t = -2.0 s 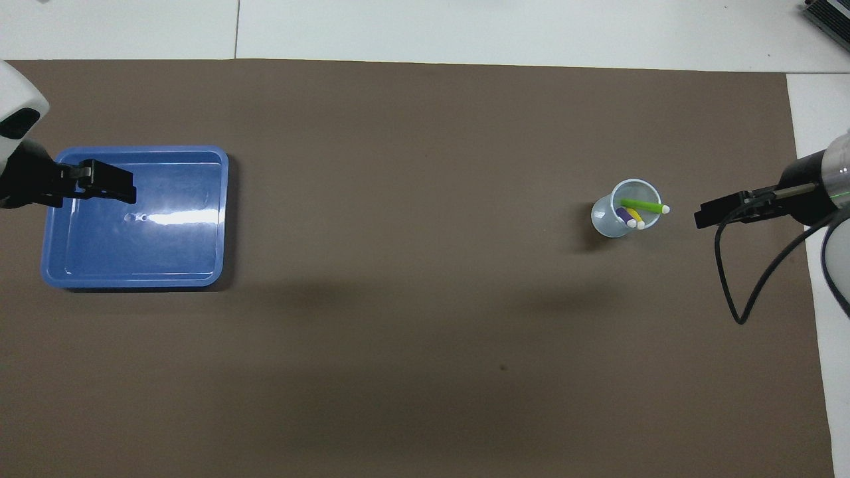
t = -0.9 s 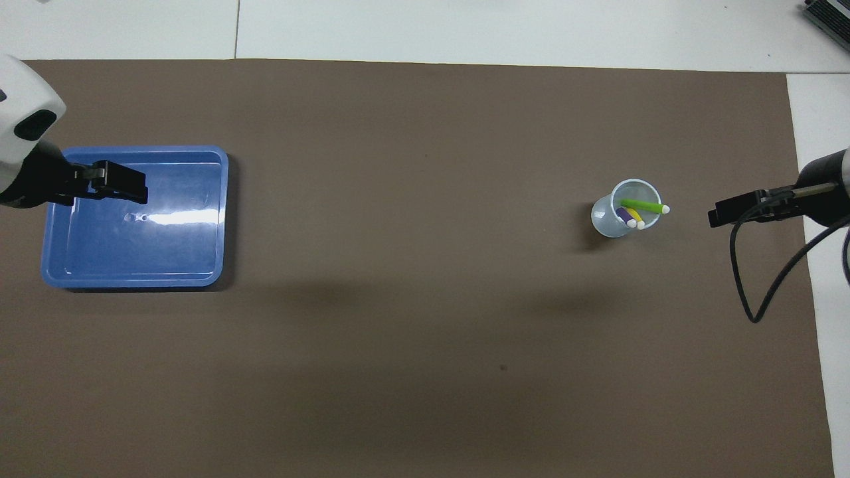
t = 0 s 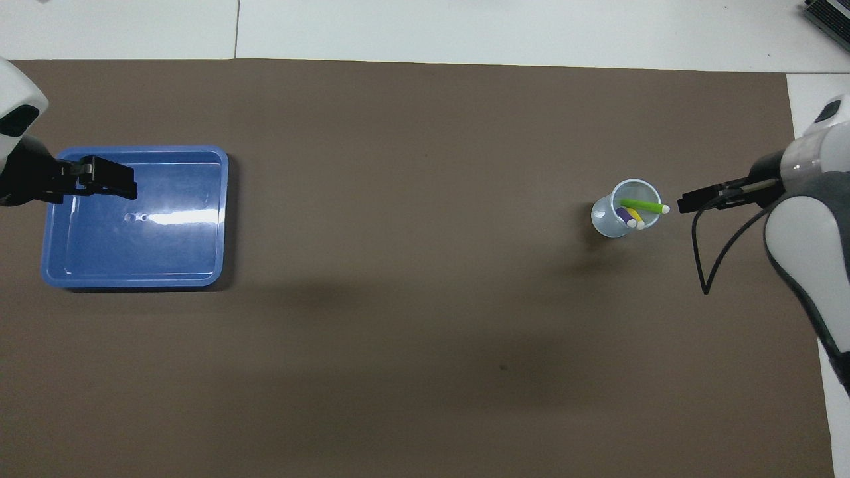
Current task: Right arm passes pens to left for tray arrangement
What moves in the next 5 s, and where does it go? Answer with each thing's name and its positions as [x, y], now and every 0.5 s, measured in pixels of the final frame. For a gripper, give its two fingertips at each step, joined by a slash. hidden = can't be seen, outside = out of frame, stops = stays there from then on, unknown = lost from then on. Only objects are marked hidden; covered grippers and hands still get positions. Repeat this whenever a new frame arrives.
green pen: [640, 206] [640, 206] [640, 206] [640, 206] [641, 206] [649, 205] [665, 199] [621, 186] [525, 173] [451, 170] [411, 192]
robot's left gripper: [129, 189]/[58, 194] [128, 189]/[57, 194] [132, 189]/[61, 194] [131, 189]/[60, 194] [130, 189]/[60, 194] [130, 189]/[59, 194] [130, 189]/[59, 194] [130, 189]/[59, 194] [134, 196]/[64, 201] [153, 190]/[85, 212] [214, 179]/[165, 228]
robot's right gripper: [733, 198]/[681, 207] [687, 194]/[643, 202] [670, 207]/[640, 210] [664, 210]/[644, 212] [660, 212]/[650, 214] [667, 213]/[658, 213] [704, 209]/[694, 210] [654, 198]/[645, 195] [545, 184]/[537, 177] [465, 184]/[458, 174] [416, 208]/[407, 197]

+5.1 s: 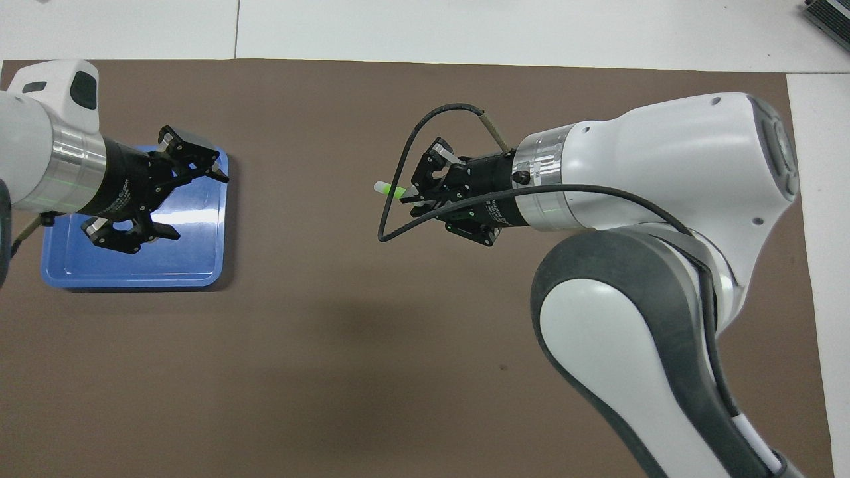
green pen: [406, 195] [402, 201] [402, 203] [401, 204] [401, 204] [401, 204] [401, 204] [397, 209] [396, 210] [391, 211] [371, 222]
robot's left gripper: [219, 176]/[174, 229] [296, 180]/[279, 246] [361, 179]/[363, 247] [370, 178]/[385, 243] [382, 181]/[399, 245] [384, 182]/[400, 237] [389, 188]/[402, 230] [393, 197]/[398, 214] [395, 199]/[398, 212] [396, 203]/[398, 215] [345, 206]/[342, 218]
robot's right gripper: [414, 209]/[406, 199] [407, 215]/[399, 205] [407, 217]/[399, 206] [407, 219]/[399, 208] [408, 219]/[400, 209] [408, 219]/[400, 209] [408, 219]/[400, 209] [409, 224]/[401, 214] [411, 223]/[403, 213] [430, 234]/[397, 189] [538, 218]/[494, 178]

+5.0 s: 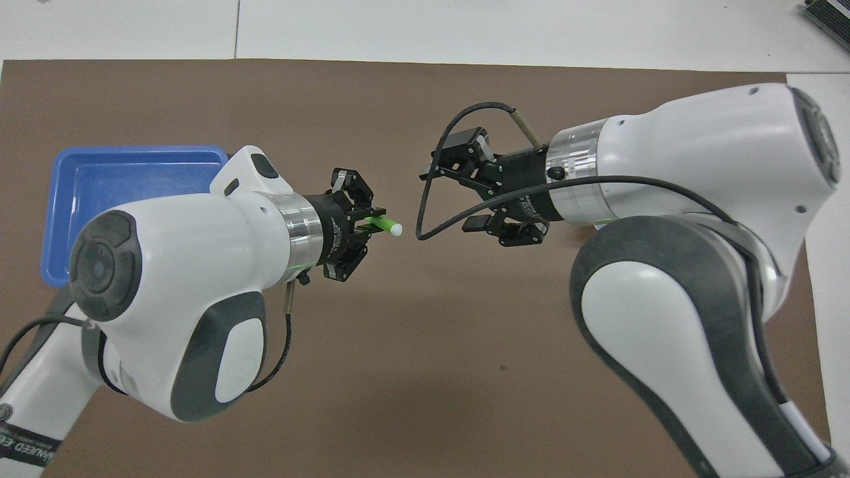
green pen: [373, 222] [237, 212] [156, 215] [127, 209] [100, 203] [87, 201] [96, 204] stops
robot's left gripper: [346, 206]/[344, 218] [246, 202]/[238, 211] [127, 207]/[115, 209] [88, 191]/[77, 192] [76, 191]/[66, 192] [93, 195]/[83, 195] [101, 200]/[91, 201] [109, 198]/[81, 199] [91, 175]/[53, 176] [153, 149]/[119, 165] [198, 156]/[168, 183]
robot's right gripper: [535, 219]/[492, 178] [641, 219]/[588, 212] [652, 211]/[604, 230] [645, 197]/[612, 222] [636, 196]/[608, 218] [632, 194]/[610, 210] [628, 195]/[612, 206] [627, 194]/[619, 200] [645, 186]/[636, 192] [662, 169]/[652, 174] [622, 170]/[612, 170]

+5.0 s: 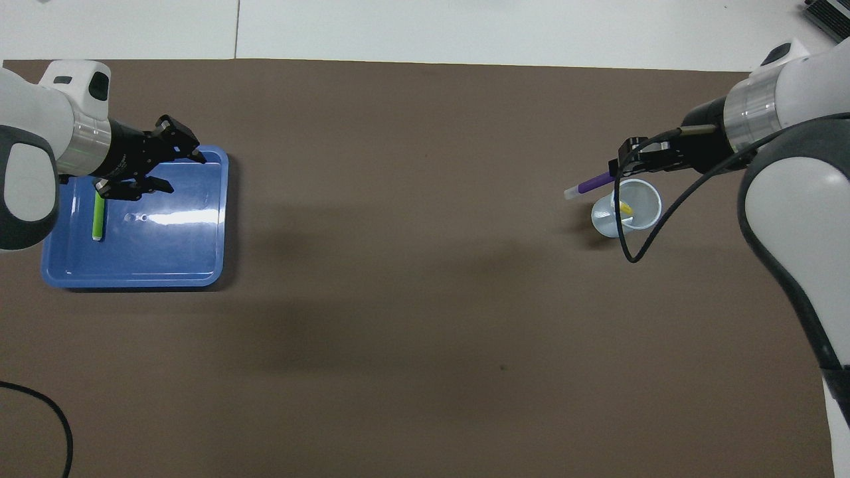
purple pen: [598, 182] [506, 177] [444, 177] [430, 180] [430, 182] [430, 184] [430, 186] [430, 186] [426, 188] [398, 204] [334, 215]
robot's left gripper: [198, 156]/[168, 183] [295, 172]/[269, 211] [377, 184]/[367, 234] [408, 157]/[416, 211] [434, 172]/[445, 218] [428, 172]/[437, 209] [428, 181]/[430, 192] [427, 179]/[429, 191] [422, 177]/[423, 189] [410, 198]/[407, 209] [343, 212]/[336, 221]
robot's right gripper: [623, 170]/[612, 170] [539, 167]/[530, 161] [466, 172]/[458, 162] [456, 177]/[448, 167] [456, 181]/[448, 171] [456, 180]/[448, 170] [456, 184]/[448, 174] [456, 184]/[448, 174] [464, 189]/[445, 164] [553, 193]/[504, 165] [631, 214]/[579, 221]

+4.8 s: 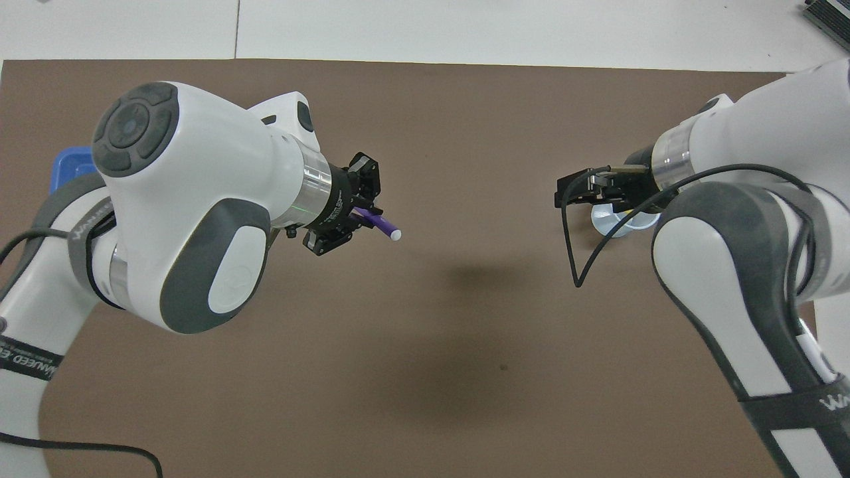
purple pen: [372, 218] [281, 212] [180, 202] [132, 189] [132, 194] [139, 202] [142, 206] stops
yellow pen: hidden hidden hidden hidden hidden hidden hidden hidden hidden [647, 190] [540, 188]
robot's left gripper: [374, 208]/[369, 218] [283, 201]/[275, 208] [184, 199]/[174, 203] [135, 188]/[126, 189] [129, 188]/[120, 189] [142, 206]/[134, 206] [144, 206]/[136, 206] [147, 208]/[136, 209] [144, 203]/[124, 204] [125, 177]/[102, 184] [176, 171]/[132, 207]
robot's right gripper: [610, 206]/[557, 201] [647, 208]/[596, 223] [642, 201]/[601, 220] [626, 201]/[596, 216] [626, 197]/[601, 209] [627, 197]/[604, 208] [627, 200]/[611, 207] [647, 200]/[637, 205] [667, 183]/[656, 187] [672, 177]/[660, 179] [561, 176]/[551, 171]

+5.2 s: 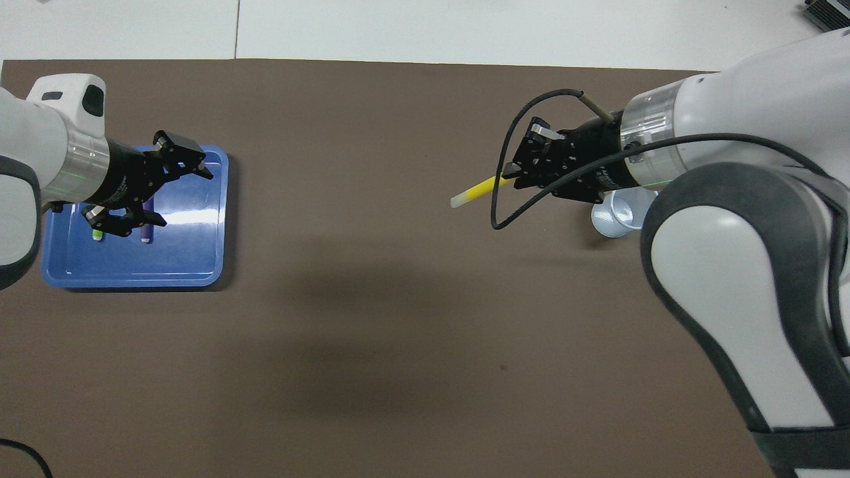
yellow pen: [485, 187] [431, 182] [394, 187] [393, 187] [393, 187] [393, 187] [393, 187] [384, 188] [346, 193] [308, 197] [276, 200]
robot's left gripper: [203, 173]/[160, 216] [261, 168]/[244, 231] [345, 164]/[360, 231] [371, 169]/[393, 230] [369, 157]/[398, 212] [387, 166]/[410, 216] [388, 172]/[405, 216] [391, 183]/[395, 194] [394, 178]/[396, 190] [352, 190]/[349, 201] [261, 187]/[254, 195]
robot's right gripper: [519, 181]/[509, 173] [462, 181]/[455, 170] [417, 189]/[410, 178] [418, 188]/[411, 177] [418, 188]/[411, 177] [418, 188]/[411, 177] [418, 188]/[411, 177] [419, 192]/[412, 181] [427, 192]/[413, 170] [517, 178]/[484, 119] [676, 188]/[626, 152]

